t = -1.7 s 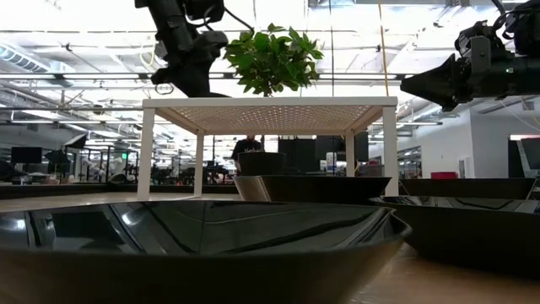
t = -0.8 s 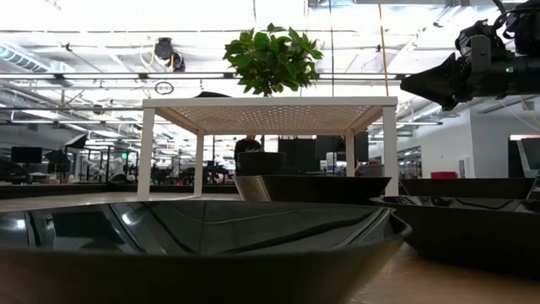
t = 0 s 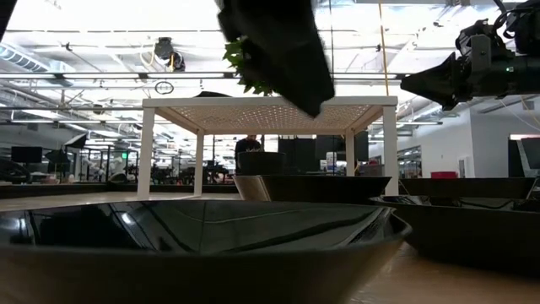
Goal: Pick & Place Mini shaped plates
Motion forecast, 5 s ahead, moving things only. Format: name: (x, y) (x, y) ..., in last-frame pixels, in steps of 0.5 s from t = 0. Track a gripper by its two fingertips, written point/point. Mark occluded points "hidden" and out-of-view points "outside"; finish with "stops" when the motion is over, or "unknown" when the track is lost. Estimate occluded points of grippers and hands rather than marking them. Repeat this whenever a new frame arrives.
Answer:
small black plate: (312, 190) (312, 190) (312, 190) (306, 189) (297, 189) (287, 188) (273, 180) (258, 170) hidden hidden hidden
robot's left gripper: (317, 112)/(325, 95) (232, 158)/(262, 143) (217, 178)/(252, 166) (216, 187)/(253, 176) (219, 191)/(256, 180) (224, 198)/(242, 193) (229, 197)/(231, 196) (230, 189)/(231, 189) (244, 23)/(245, 23) outside outside

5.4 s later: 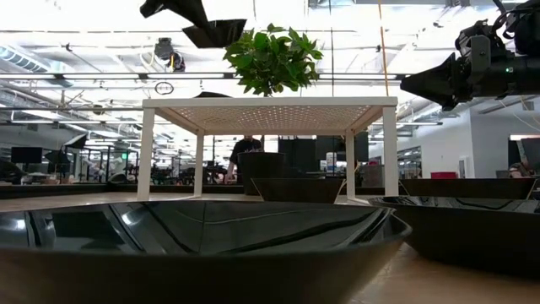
small black plate: (214, 34) (208, 62) (212, 87) (213, 90) (212, 94) (213, 94) (215, 94) (216, 96) stops
robot's left gripper: (209, 30)/(209, 30) (207, 56)/(207, 56) (212, 83)/(212, 83) (213, 86)/(213, 86) (211, 90)/(214, 89) (211, 87)/(219, 84) (207, 82)/(213, 82) (200, 96)/(205, 96) (223, 81)/(228, 78) outside (315, 97)/(328, 79)

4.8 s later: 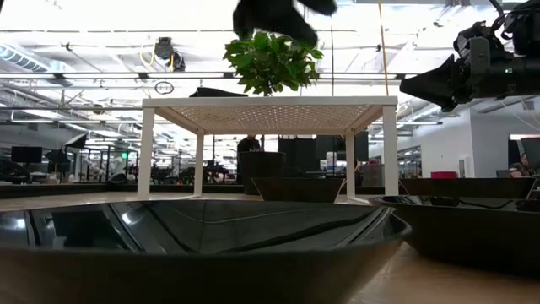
small black plate: (299, 191) (299, 191) (297, 191) (295, 191) (294, 188) (294, 169) (295, 190) (295, 190) (295, 190) (295, 190) (287, 187)
robot's left gripper: (317, 41)/(331, 14) (306, 166)/(319, 164) (302, 182)/(312, 183) (298, 177)/(308, 182) (295, 191)/(304, 195) (268, 206)/(272, 195) (245, 144)/(255, 129) (224, 167)/(245, 161) (249, 188)/(268, 183) (244, 190)/(261, 185) (251, 194)/(252, 194)

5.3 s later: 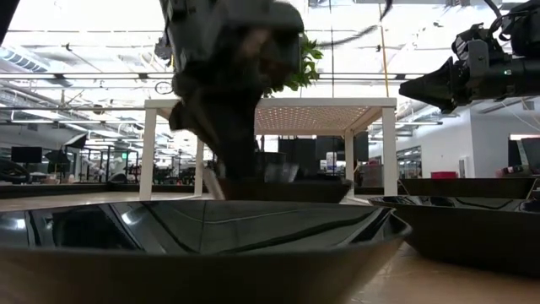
small black plate: (278, 184) (264, 98) (241, 3) (230, 47) (214, 81) (213, 93) stops
robot's left gripper: (249, 182)/(249, 182) (264, 46)/(264, 46) (230, 4)/(230, 4) (212, 52)/(212, 52) (201, 79)/(201, 79) (201, 92)/(201, 92) (196, 91)/(204, 88) (191, 63)/(196, 57) (210, 10)/outside (191, 27)/(190, 20) (182, 52)/(182, 47)

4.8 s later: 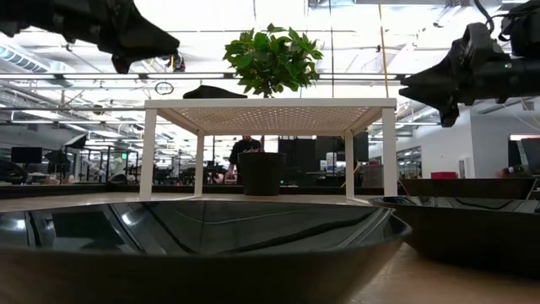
small black plate: (468, 192) (468, 192) (468, 192) (468, 192) (468, 192) (475, 190) (460, 82) (356, 9) (297, 4) (264, 8) (258, 9)
robot's left gripper: (180, 48)/(180, 42) (179, 72)/(182, 67) (177, 83)/(182, 75) (176, 84)/(181, 76) (176, 84)/(181, 76) (175, 86)/(181, 78) (175, 88)/(180, 79) (185, 63)/(184, 49) (202, 21)/(202, 9) (241, 7)/(251, 1) (239, 6)/(248, 2)
robot's right gripper: (402, 88)/(401, 95) (422, 1)/(411, 20) (433, 70)/(422, 95) (478, 162)/(464, 178) (468, 183)/(462, 191) (466, 185)/(465, 185) (458, 120)/(458, 120) (318, 6)/(318, 6) (288, 5)/(288, 5) (281, 11)/(281, 11) (280, 11)/(280, 11)

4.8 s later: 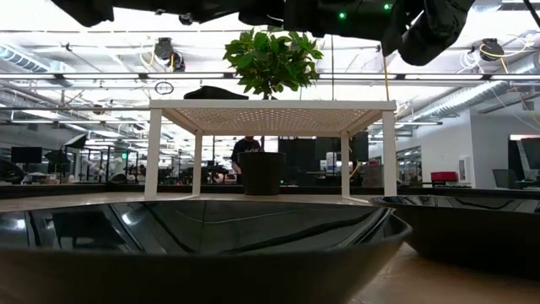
small black plate: (262, 7) (251, 12) (219, 10) (221, 42) (223, 74) (224, 94) (224, 98) stops
robot's left gripper: (241, 5)/outside (238, 6)/(238, 5) (209, 7)/(209, 7) (201, 54)/(201, 54) (207, 98)/(207, 98) (206, 99)/(209, 96) (205, 69)/(211, 59) outside (178, 20)/outside stops
robot's right gripper: (281, 11)/(281, 11) (274, 17)/(276, 17) outside/(283, 1) (284, 6)/(291, 13) (286, 5)/(293, 12) (286, 5)/(293, 12) (287, 7)/(294, 14) outside/(355, 0) outside outside outside

